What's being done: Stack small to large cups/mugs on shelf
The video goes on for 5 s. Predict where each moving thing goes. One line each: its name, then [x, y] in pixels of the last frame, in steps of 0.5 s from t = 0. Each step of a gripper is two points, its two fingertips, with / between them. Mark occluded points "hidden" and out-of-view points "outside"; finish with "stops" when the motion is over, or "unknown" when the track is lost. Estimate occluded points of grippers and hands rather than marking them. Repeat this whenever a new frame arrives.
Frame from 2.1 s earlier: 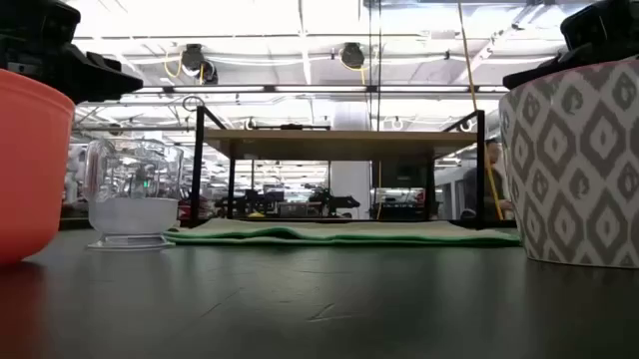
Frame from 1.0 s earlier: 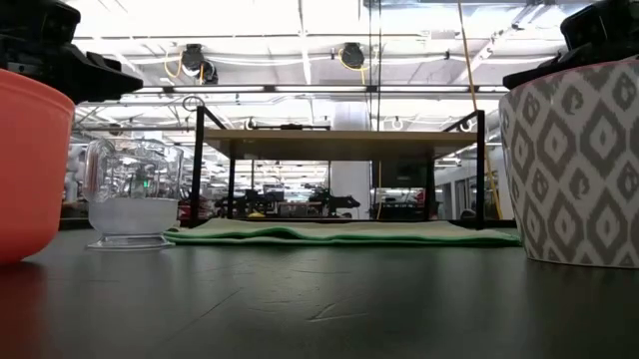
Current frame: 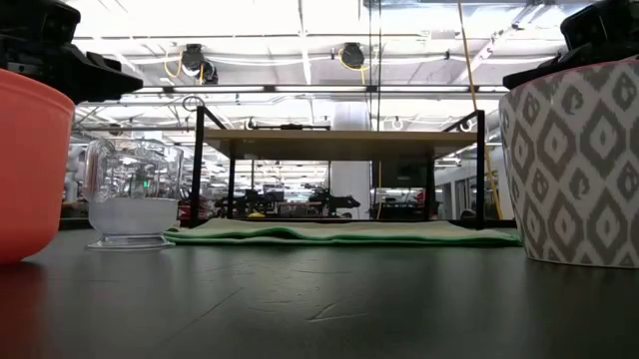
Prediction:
left gripper: [141, 85]/[143, 83] [141, 85]/[143, 83] [141, 85]/[143, 83] [141, 85]/[143, 83] [141, 85]/[143, 83] [141, 85]/[143, 83] [141, 81]/[143, 79] [141, 65]/[143, 64] [140, 40]/[142, 40] [141, 23]/[143, 24] [149, 42]/[152, 42]

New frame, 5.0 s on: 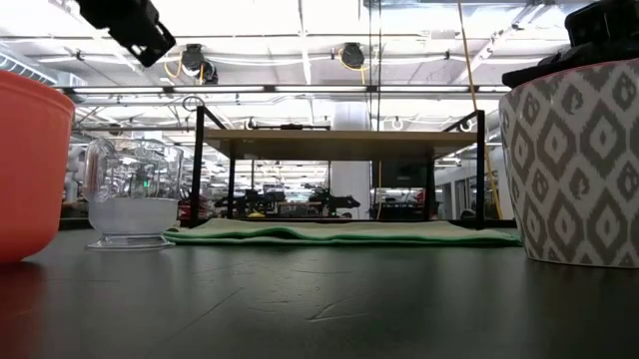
left gripper: [149, 42]/[152, 42] [138, 76]/[145, 71] [163, 86]/[169, 81] [181, 91]/[187, 87] [170, 97]/[185, 103] [143, 105]/[177, 128] [143, 130]/[177, 149] [150, 138]/[185, 156] [144, 160]/[182, 174] [155, 166]/[187, 178] [157, 169]/[185, 178]
right gripper: [503, 81]/[502, 77] [503, 84]/[502, 80] [504, 85]/[503, 81] [504, 88]/[503, 84] [504, 89]/[503, 85] stops

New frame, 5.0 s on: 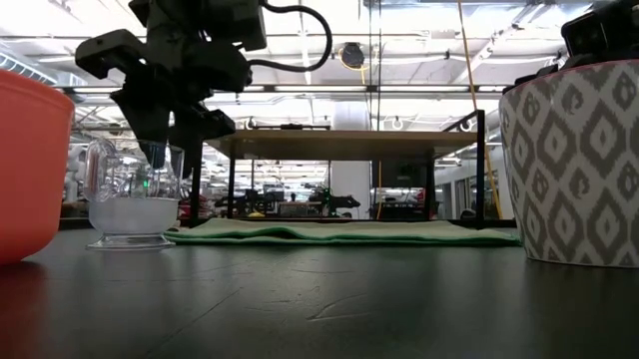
clear glass mug: [134, 192] [134, 192] [133, 182] [142, 147] [157, 95] [154, 78] [140, 86] [136, 96] [165, 86] [201, 66] [224, 49]
left gripper: [157, 169]/[185, 178] [164, 171]/[177, 174] [168, 164]/[175, 165] [171, 132]/[179, 134] [173, 83]/[181, 85] [155, 67]/[163, 67] [128, 75]/[135, 72] [123, 87]/[131, 82] [154, 81]/[160, 76] [189, 67]/[193, 63] [210, 48]/[213, 45]

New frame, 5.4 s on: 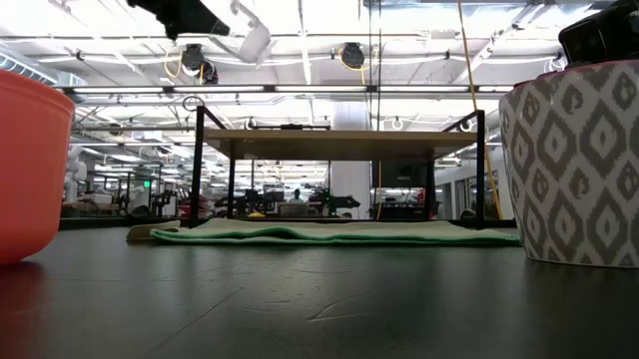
clear glass mug: [243, 36] [249, 47] [246, 64] [247, 77] [250, 90] [251, 91] [251, 92] [249, 98] [251, 101] [253, 105] [254, 107]
left gripper: [227, 34]/[230, 31] [239, 43]/[242, 39] [244, 58]/[247, 55] [249, 70]/[253, 68] [254, 83]/[259, 82] [256, 86]/[261, 85] [256, 87]/[261, 86] [254, 94]/[259, 93] [256, 99]/[261, 98] [258, 104]/[263, 103] [260, 107]/[266, 107]

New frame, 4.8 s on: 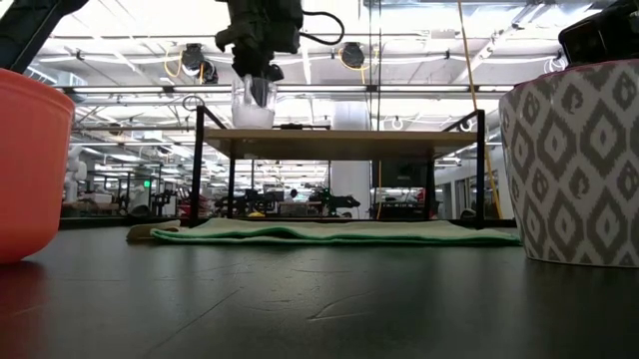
left gripper: [260, 107]/[265, 106] [260, 97]/[266, 98] [259, 60]/[264, 63] [242, 22]/[246, 22] [214, 15]/[217, 13] [181, 15]/[185, 16] [152, 8]/[156, 10] [133, 3]/[137, 5] [116, 0]/[122, 2] outside outside

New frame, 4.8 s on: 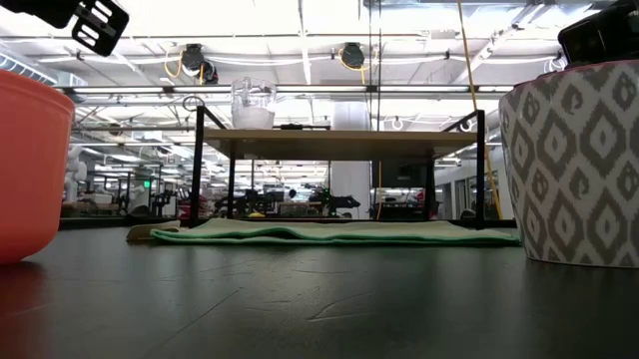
left gripper: outside outside outside outside outside [0, 4]/[17, 20] [6, 18]/[29, 40] [30, 22]/[59, 43] [22, 46]/[74, 79] [17, 70]/[74, 101] [11, 95]/[71, 120]

